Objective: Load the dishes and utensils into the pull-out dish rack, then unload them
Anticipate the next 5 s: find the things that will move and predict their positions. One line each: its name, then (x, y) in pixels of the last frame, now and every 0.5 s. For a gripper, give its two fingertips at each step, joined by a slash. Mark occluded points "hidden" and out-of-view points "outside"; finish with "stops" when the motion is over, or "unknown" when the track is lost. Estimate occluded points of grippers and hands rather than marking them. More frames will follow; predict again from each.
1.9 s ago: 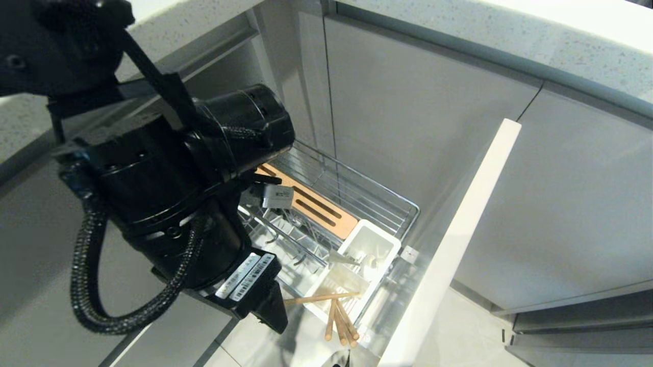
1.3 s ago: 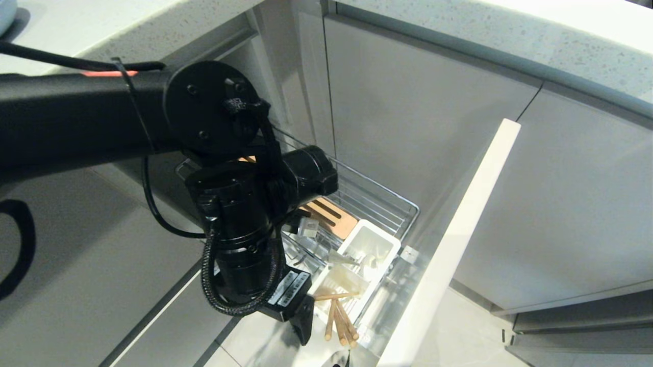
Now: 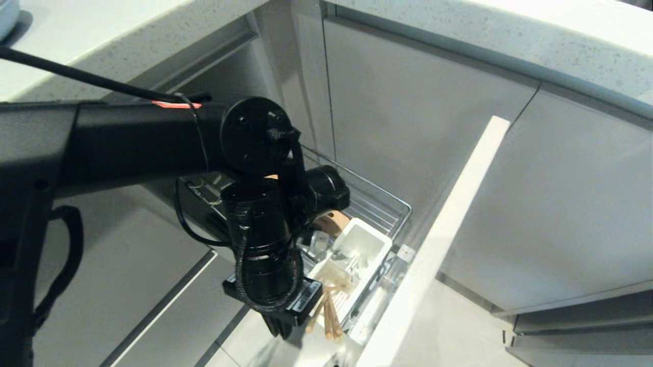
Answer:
wooden chopstick: (309, 295) (307, 292) (298, 284) (277, 272) (200, 235) (148, 210) hidden hidden hidden hidden hidden
robot's left gripper: (279, 334)/(283, 336) (287, 336)/(292, 338) (265, 335)/(270, 338) (234, 327)/(239, 330) (160, 307)/(165, 311) (72, 262)/(73, 266) outside outside stops

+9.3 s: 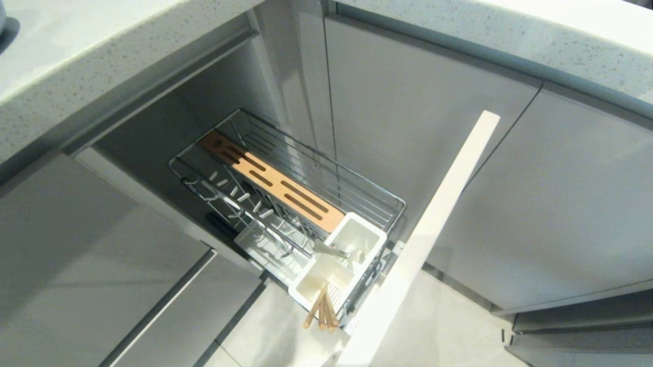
pull-out dish rack: (317, 221) (317, 221) (317, 221) (317, 221) (317, 221) (317, 221) (317, 221) (313, 218) (297, 206) (278, 193) (256, 178)
robot's left gripper: outside outside outside outside (312, 61)/(314, 60) (465, 173)/(468, 173) (501, 272)/(504, 273) (418, 289)/(420, 290) (406, 278)/(408, 279) (324, 238)/(326, 239) (278, 210)/(280, 211)

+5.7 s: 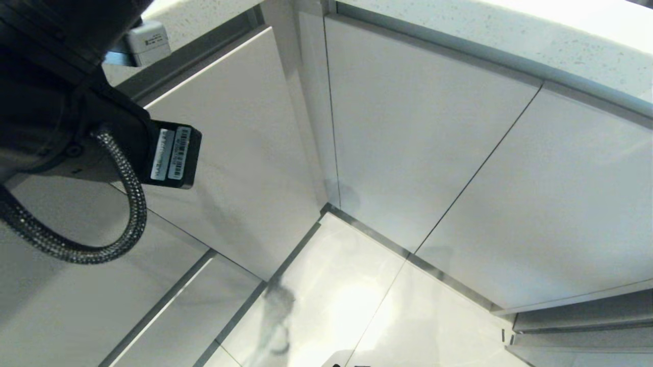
pull-out dish rack: (223, 156) (211, 149) (210, 149) (210, 149) (210, 149) (210, 149) (210, 149) (210, 149) (210, 149) (212, 150) (219, 155)
robot's left gripper: (180, 168)/(182, 168) (149, 161)/(150, 161) (162, 164)/(164, 164) (156, 165)/(158, 165) outside outside outside outside outside stops

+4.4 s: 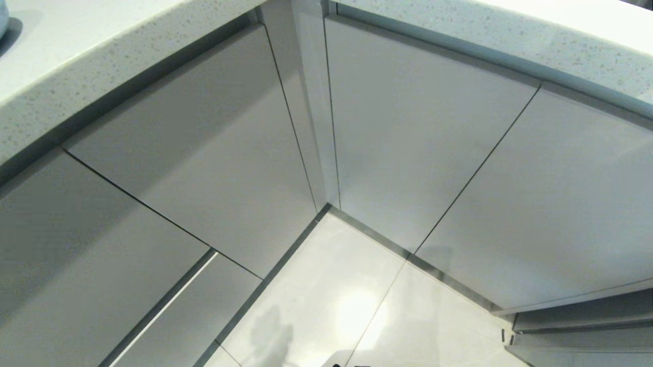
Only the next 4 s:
wooden chopstick: hidden hidden hidden hidden (29, 118) (75, 134) (110, 149) (139, 164) (153, 173)
pull-out dish rack: (210, 149) (217, 154) (226, 162) (244, 183) (257, 203) (266, 221) (272, 238) (278, 256) (282, 267)

